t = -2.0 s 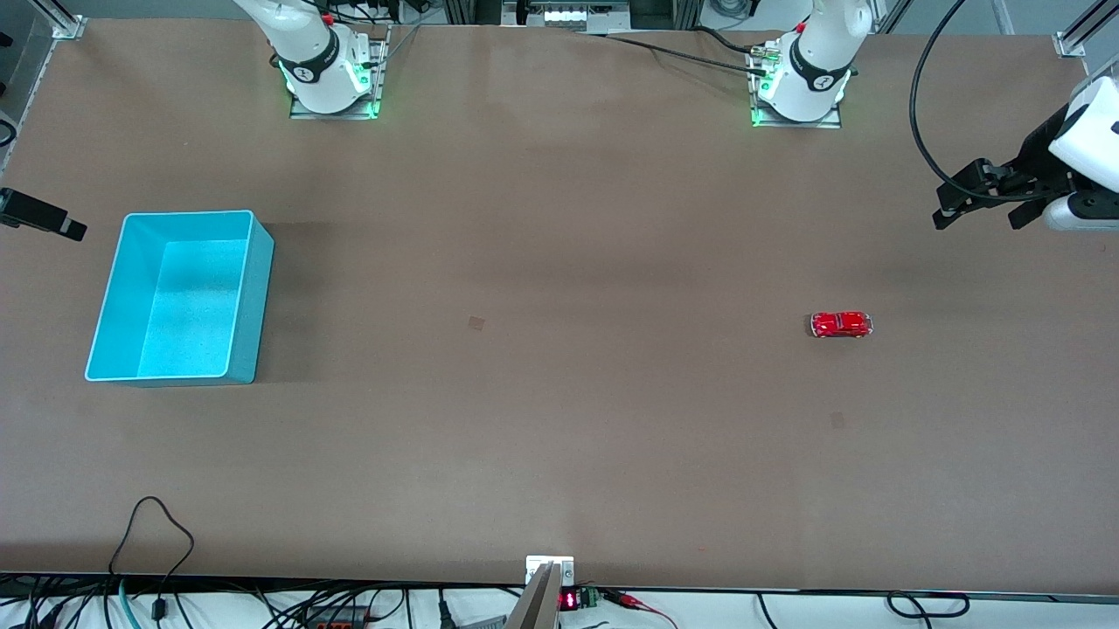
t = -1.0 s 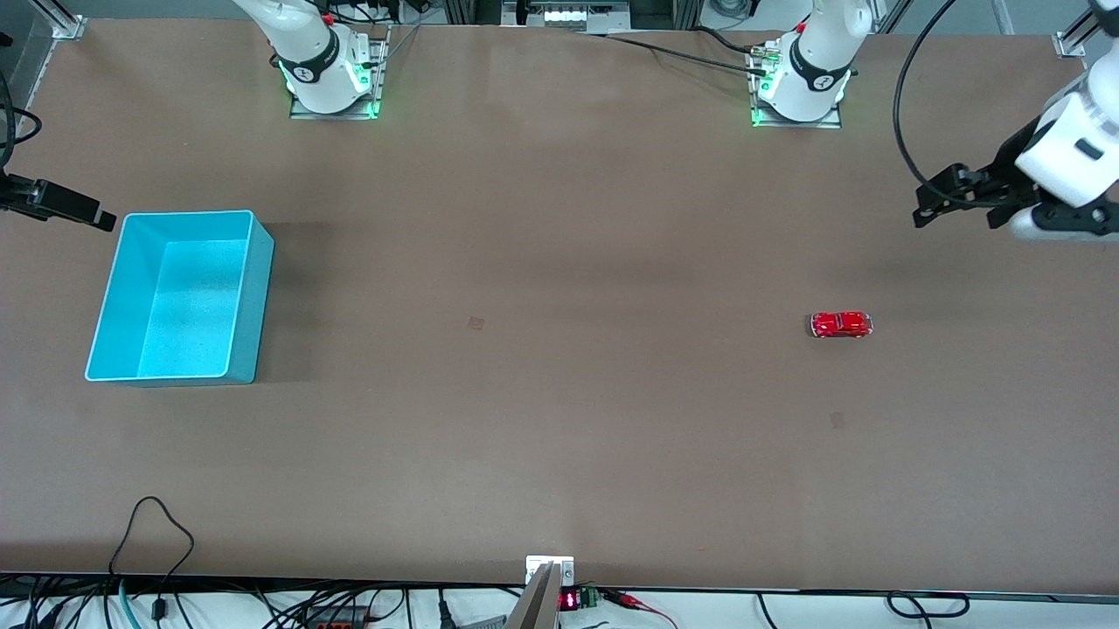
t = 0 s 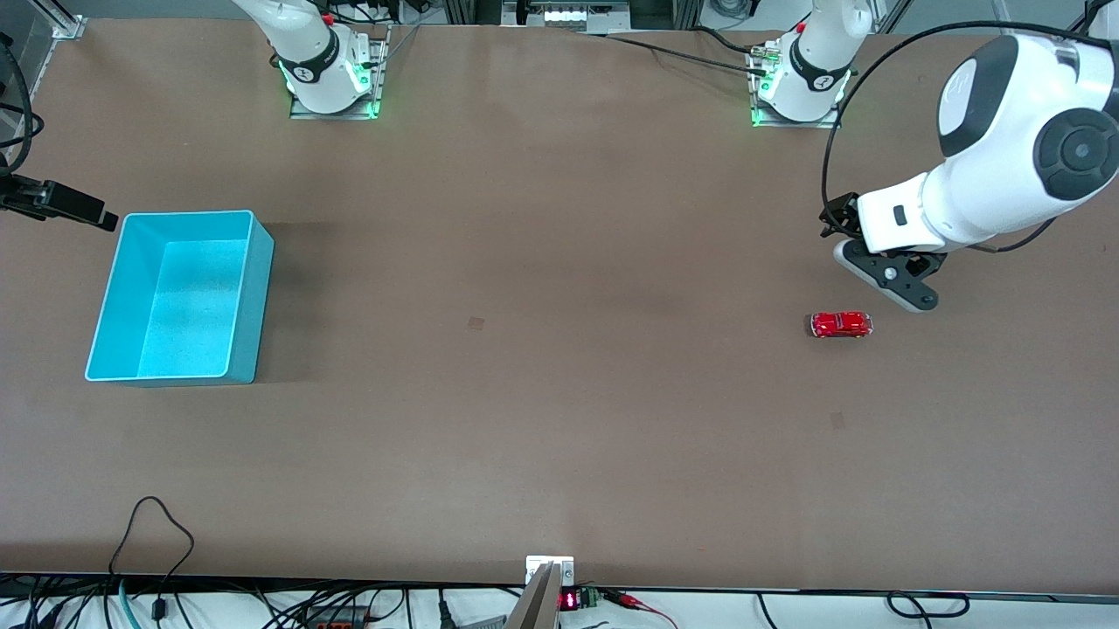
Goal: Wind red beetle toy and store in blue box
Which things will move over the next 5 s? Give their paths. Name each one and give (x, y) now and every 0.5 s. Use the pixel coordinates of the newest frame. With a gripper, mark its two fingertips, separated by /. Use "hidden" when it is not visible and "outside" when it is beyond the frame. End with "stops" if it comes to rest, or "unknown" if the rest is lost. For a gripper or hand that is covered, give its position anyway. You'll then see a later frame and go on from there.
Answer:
robot's left gripper: (829, 232)/(879, 266) (843, 244)/(872, 293) (850, 271)/(863, 320) (844, 287)/(851, 333) (848, 291)/(857, 335) (842, 298)/(851, 341) (845, 297)/(854, 339) (843, 297)/(852, 339) (843, 308)/(847, 336) stops
robot's right gripper: (50, 214)/(112, 224) (53, 219)/(113, 231) (82, 232)/(140, 241) (99, 240)/(157, 249) (101, 241)/(159, 249) (110, 242)/(170, 249) (108, 242)/(168, 249) (109, 242)/(169, 249) (119, 244)/(181, 249) stops

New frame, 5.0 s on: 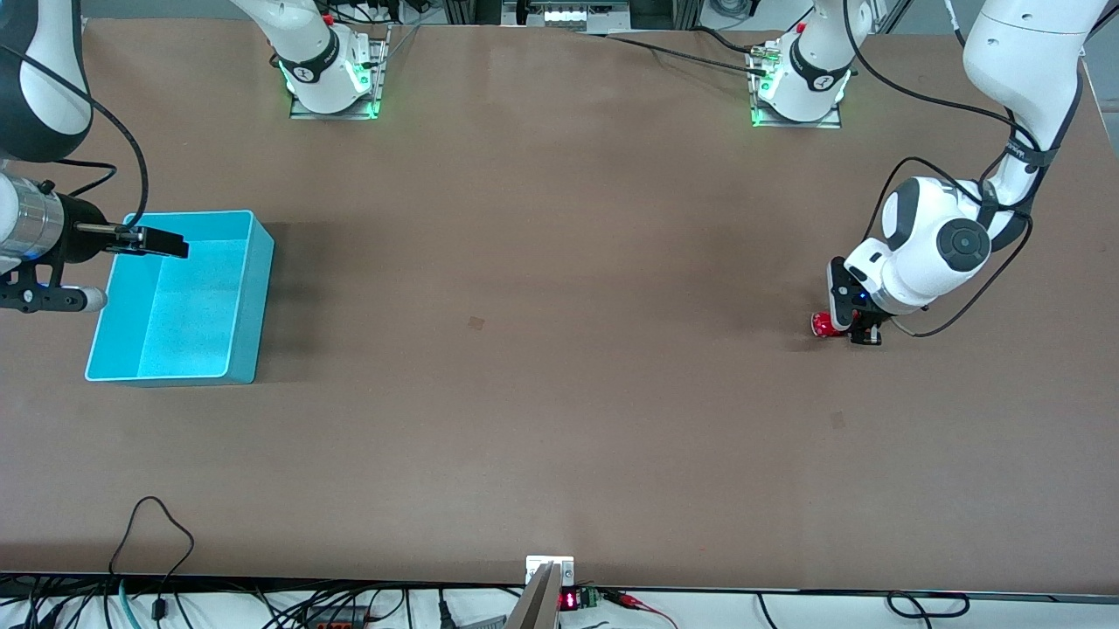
red beetle toy car: (841, 325) (866, 323) (903, 322) (821, 324) (706, 326) (583, 329) (443, 331) (336, 334) (296, 334) stops
robot's left gripper: (843, 313)/(846, 333) (868, 312)/(872, 332) (910, 311)/(914, 331) (909, 303)/(911, 341) (889, 306)/(884, 354) (845, 311)/(862, 362) (857, 325)/(902, 365) (871, 329)/(928, 352) (923, 305)/(988, 318) (950, 260)/(1018, 263) (947, 251)/(1014, 253)
robot's right gripper: (122, 246)/(183, 250) (123, 247)/(183, 251) (123, 248)/(183, 251) (120, 248)/(180, 251) (114, 248)/(174, 252) (123, 243)/(182, 246) (127, 236)/(186, 239) (138, 242)/(196, 244) (179, 269)/(232, 265) (221, 282)/(264, 253) (247, 317)/(273, 275)

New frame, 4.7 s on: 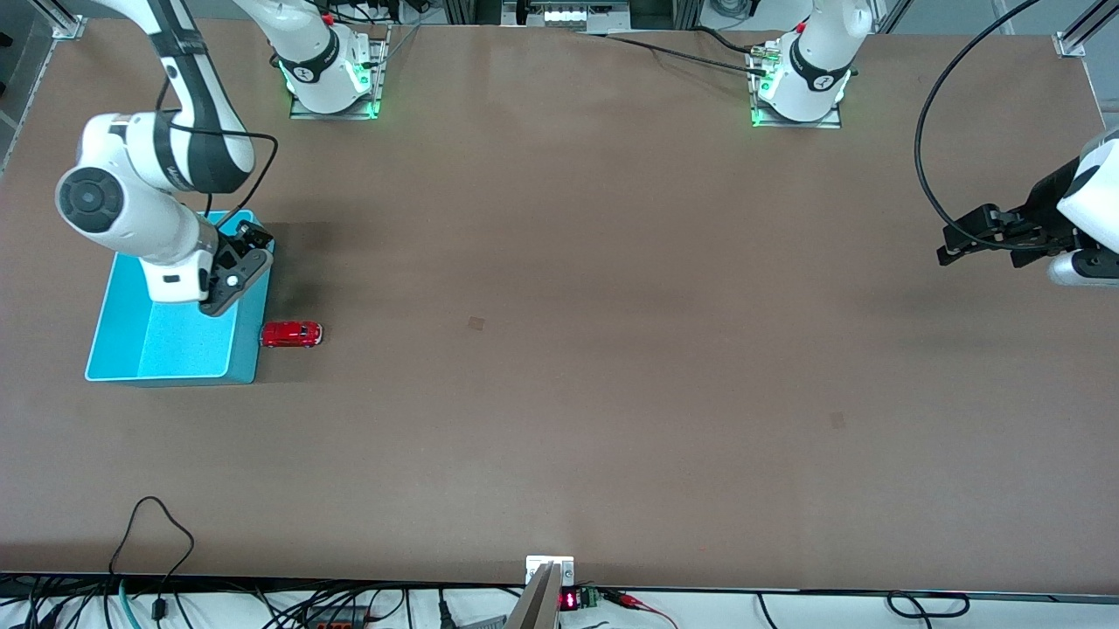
red beetle toy car: (292, 334) (292, 334) (292, 334) (292, 336) (282, 337) (245, 326) (199, 295) (185, 279) (207, 278) (217, 277) (217, 276)
robot's left gripper: (944, 257)/(1011, 259) (946, 242)/(1014, 243) (942, 233)/(1010, 235) (937, 229)/(1006, 231) (944, 217)/(1013, 218) (953, 216)/(1022, 216) stops
robot's right gripper: (230, 292)/(265, 255) (260, 335)/(279, 292) (278, 341)/(293, 299) (287, 339)/(295, 316) (273, 350)/(284, 331) (224, 330)/(246, 316) (167, 289)/(190, 286) (177, 276)/(197, 279) (201, 280)/(222, 283) (148, 284)/(194, 290) (70, 261)/(131, 265)

